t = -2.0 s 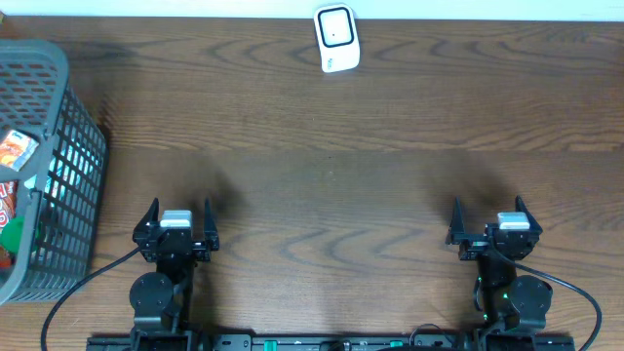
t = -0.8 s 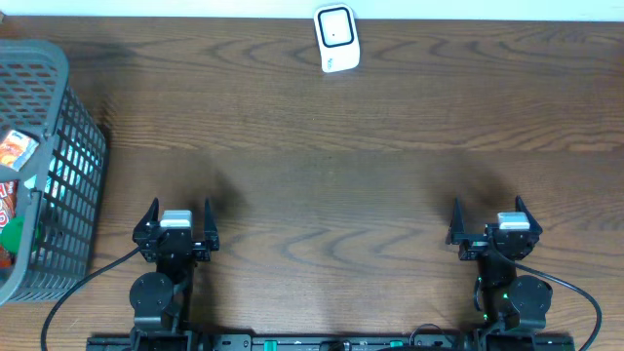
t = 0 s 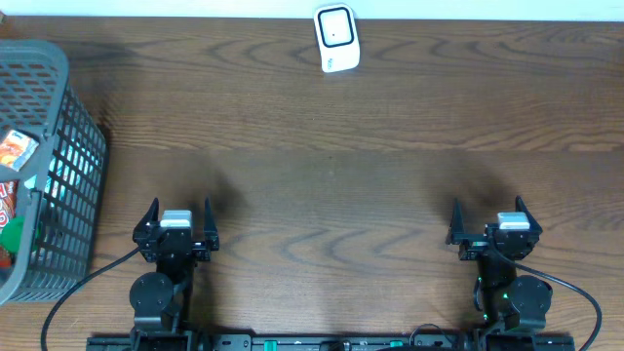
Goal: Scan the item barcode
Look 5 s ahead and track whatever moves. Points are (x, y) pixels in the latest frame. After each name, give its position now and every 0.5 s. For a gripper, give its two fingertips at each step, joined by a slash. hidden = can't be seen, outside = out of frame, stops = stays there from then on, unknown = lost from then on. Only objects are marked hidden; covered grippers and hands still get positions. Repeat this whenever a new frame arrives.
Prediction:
robot's left gripper: (156, 197)/(205, 198) (156, 197)/(205, 199) (156, 197)/(205, 199) (156, 197)/(205, 199) (161, 196)/(210, 199) (200, 162)/(244, 179) (205, 108)/(248, 122) outside/(26, 57) outside (6, 251)/(17, 205) outside/(8, 211)

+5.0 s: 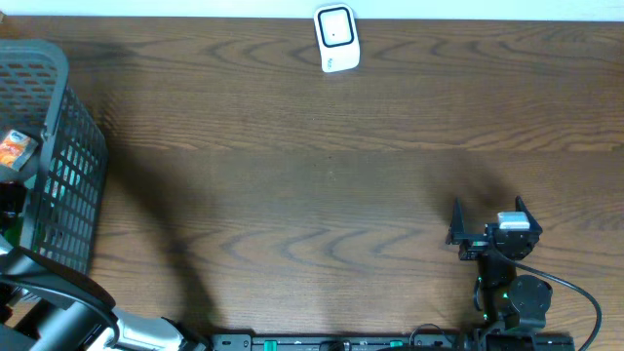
green-lidded jar: (21, 234) hidden hidden hidden hidden (212, 95) (283, 138) (308, 161) (313, 167) stops
robot's left gripper: outside/(8, 211) (15, 260)/(28, 219) (27, 258)/(37, 229) (1, 241)/(10, 207) outside (187, 96)/(220, 74) (271, 135)/(296, 112) (302, 162)/(321, 140) (305, 175)/(331, 149) (220, 39)/(274, 5) outside

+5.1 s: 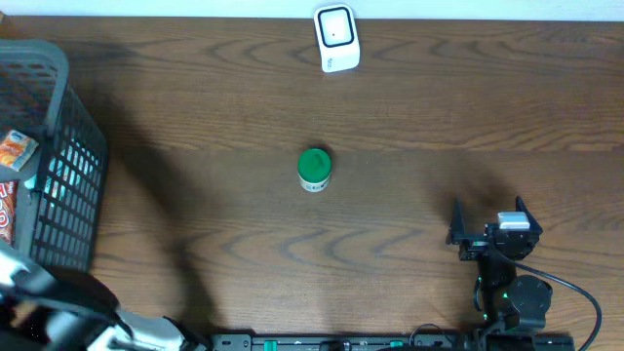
light teal packet: (54, 177) (53, 178) (42, 166) (57, 108) (331, 94) (377, 173) (385, 184) stops
robot's left gripper: outside (42, 206)/(54, 162) (45, 180)/(46, 176) outside (332, 84)/(339, 82) (377, 155)/(383, 155) (378, 144)/(421, 150) outside outside outside/(15, 216) outside/(14, 233)

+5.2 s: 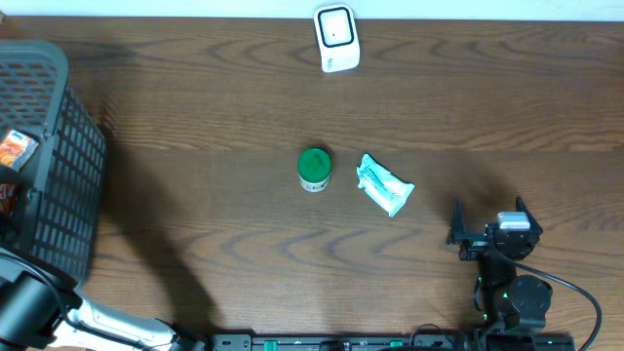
red snack bar: (5, 223) hidden hidden (248, 80) (386, 170) (413, 190) (441, 211) (468, 231) stops
robot's left gripper: outside outside outside (247, 101)/(248, 102) (374, 180)/(381, 179) (382, 159)/(387, 164) (199, 60)/(254, 61) outside outside outside/(5, 124) outside/(21, 123)

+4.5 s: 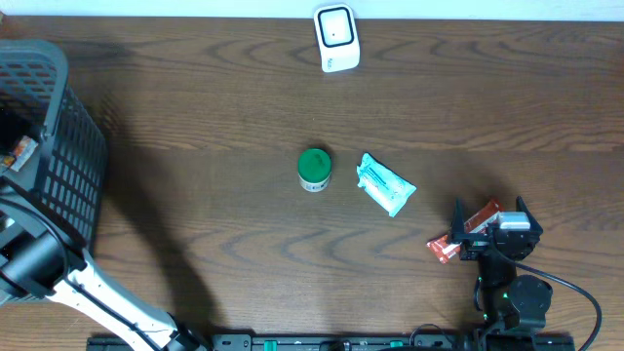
small orange and white pack: (17, 149) (19, 151) hidden hidden hidden (137, 112) (182, 158) (239, 215) (273, 250) stops
robot's left gripper: outside/(5, 124) outside/(21, 123) outside/(22, 128) outside/(17, 134) outside (69, 116)/(103, 89) (214, 192)/(247, 180) (256, 229)/(297, 217) (220, 150)/(271, 143) (8, 6)/(118, 4) outside/(91, 63)

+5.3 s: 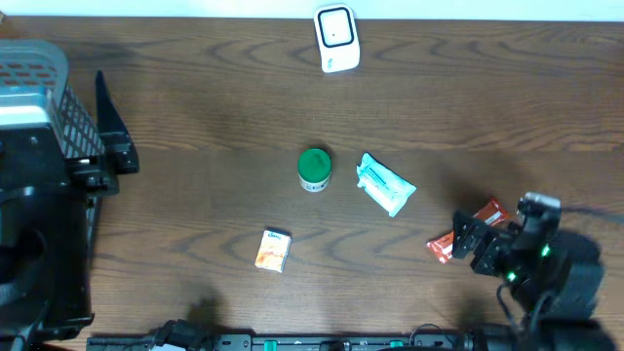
red snack bar: (468, 231) (468, 231) (468, 231) (468, 231) (468, 231) (475, 238) (477, 240) (474, 227) (456, 225) stops
robot's left gripper: outside/(83, 70) outside/(77, 89) outside/(85, 87) outside/(86, 88) outside/(87, 88) outside/(94, 87) outside/(107, 83) outside/(107, 82) outside/(107, 82) outside/(107, 82) outside/(101, 80)
robot's right gripper: (456, 212)/(504, 223) (481, 251)/(481, 251) (487, 287)/(487, 287) (514, 239)/(514, 239) (471, 186)/(471, 186) (548, 200)/(548, 200) (510, 267)/(510, 267) (505, 211)/(505, 211) (432, 191)/(435, 193) (433, 177)/(474, 191) (446, 200)/(480, 202)

